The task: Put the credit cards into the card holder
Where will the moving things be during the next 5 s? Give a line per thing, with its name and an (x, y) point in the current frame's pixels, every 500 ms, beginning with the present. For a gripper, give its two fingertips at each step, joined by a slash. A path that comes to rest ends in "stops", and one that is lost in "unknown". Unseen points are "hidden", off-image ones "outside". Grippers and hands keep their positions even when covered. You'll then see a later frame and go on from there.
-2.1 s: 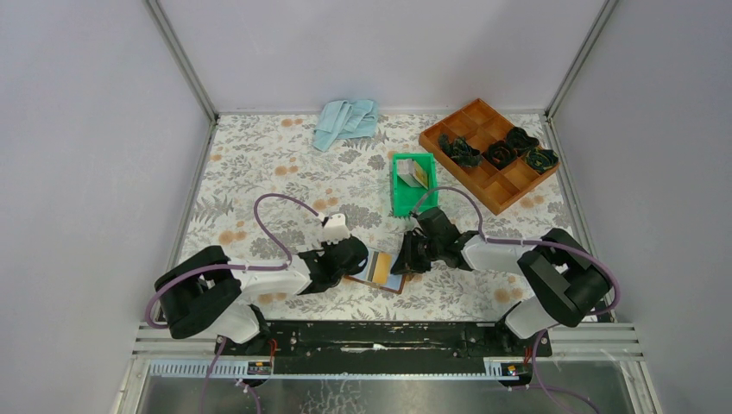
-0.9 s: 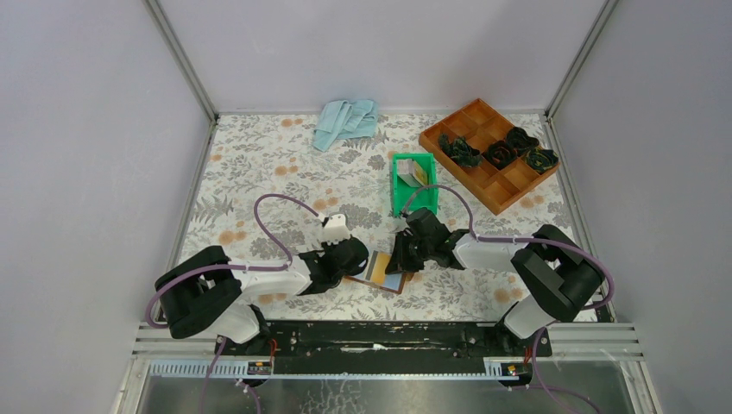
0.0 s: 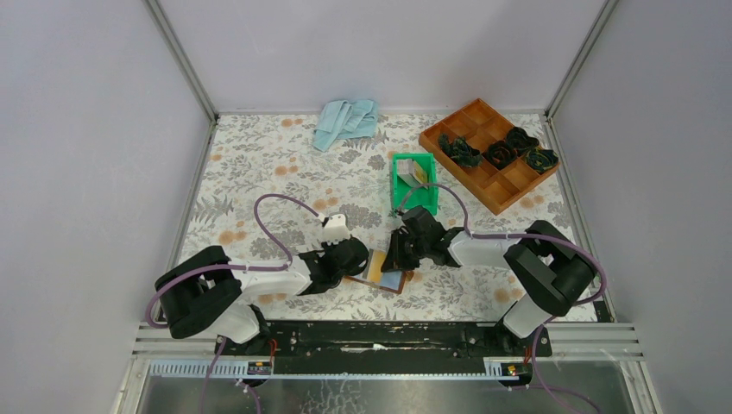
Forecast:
gold credit card with black stripe: (375, 266) (370, 266) (367, 265) (366, 265) (366, 267) (364, 270) (359, 272) stops
robot's left gripper: (354, 260)/(354, 260) (354, 260)/(354, 260) (354, 260)/(354, 260) (353, 260)/(353, 260) (351, 261)/(353, 261) (347, 264)/(352, 263) (337, 268)/(344, 267) stops
robot's right gripper: (382, 269)/(382, 269) (378, 269)/(379, 269) (376, 268)/(376, 268) (373, 267)/(376, 267) (373, 261)/(377, 261) (374, 260)/(379, 259) (380, 261)/(381, 261) (377, 271)/(377, 271) (372, 275)/(372, 275) (364, 276)/(364, 276) (365, 276)/(365, 276)

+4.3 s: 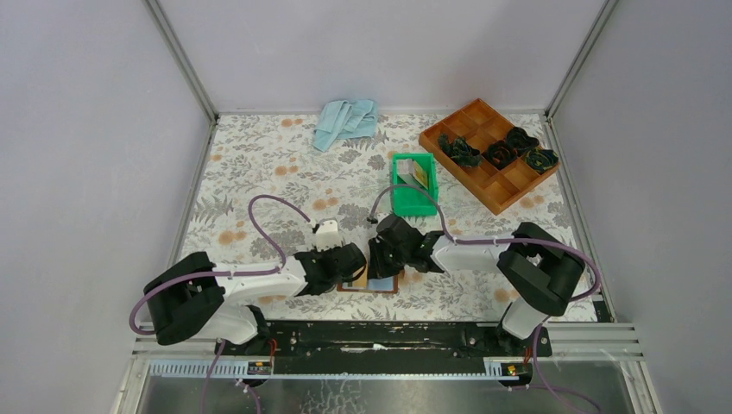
robot's right gripper: (368, 276)/(368, 276) (364, 277)/(364, 277) (364, 271)/(367, 269) (383, 232)/(393, 230) (398, 172)/(412, 169) (409, 163)/(423, 162) (410, 167)/(423, 167) (412, 166)/(414, 166) (413, 167)/(415, 167) (416, 169)/(417, 169) (421, 169)/(422, 169)

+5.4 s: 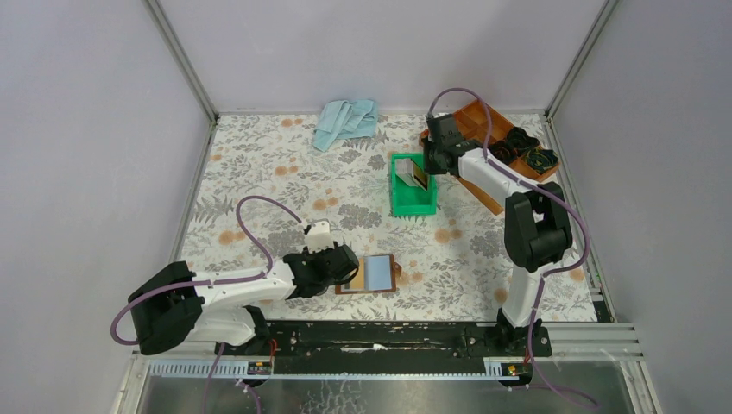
gold credit card with black stripe: (420, 175) (421, 175) (423, 169) (415, 163) (399, 158) (383, 152) (380, 155) (376, 159) (373, 163) (369, 166) (369, 170)
robot's left gripper: (326, 270)/(337, 269) (325, 270)/(337, 268) (334, 248)/(348, 244) (343, 233)/(353, 228) (353, 200)/(361, 195) (357, 186)/(362, 182) (362, 170)/(365, 167) stops
robot's right gripper: (428, 169)/(428, 169) (428, 169)/(428, 169) (434, 158)/(434, 158) (420, 164)/(420, 164) (408, 156)/(408, 156) (401, 154)/(401, 154) (397, 158)/(397, 158) (395, 161)/(395, 161) (390, 165)/(390, 165) (385, 170)/(385, 170) (385, 177)/(385, 177)

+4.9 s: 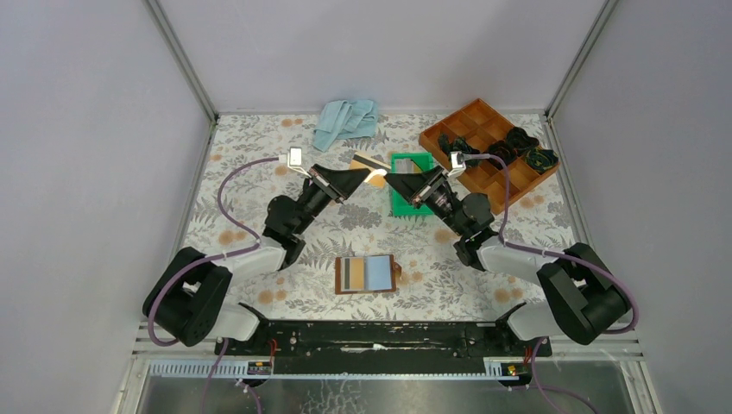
gold credit card with black stripe: (369, 169) (369, 172) (359, 192) (346, 217) (348, 250) (353, 265) (358, 278) (360, 275) stops
robot's left gripper: (365, 165)/(365, 165) (362, 167)/(362, 167) (355, 167)/(355, 167) (347, 215)/(347, 215) (349, 248)/(349, 248) (357, 272)/(357, 272) (360, 276)/(360, 276) (358, 279)/(358, 279) (365, 269)/(365, 269) stops
robot's right gripper: (385, 175)/(385, 175) (381, 182)/(381, 182) (383, 205)/(386, 205) (386, 249)/(386, 249) (385, 268)/(385, 268) (386, 273)/(386, 273) (378, 270)/(378, 270) (389, 267)/(389, 267) (389, 268)/(389, 268) (394, 272)/(394, 272) (395, 273)/(395, 273)

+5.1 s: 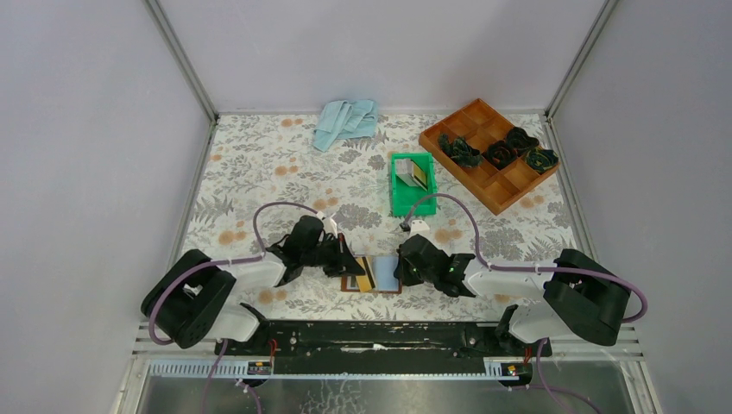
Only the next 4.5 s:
gold credit card with black stripe: (359, 274) (360, 278) (361, 282) (361, 283) (362, 285) (363, 289) stops
gold credit card with black stripe: (364, 274) (366, 277) (367, 279) (367, 280) (368, 282) (370, 284) stops

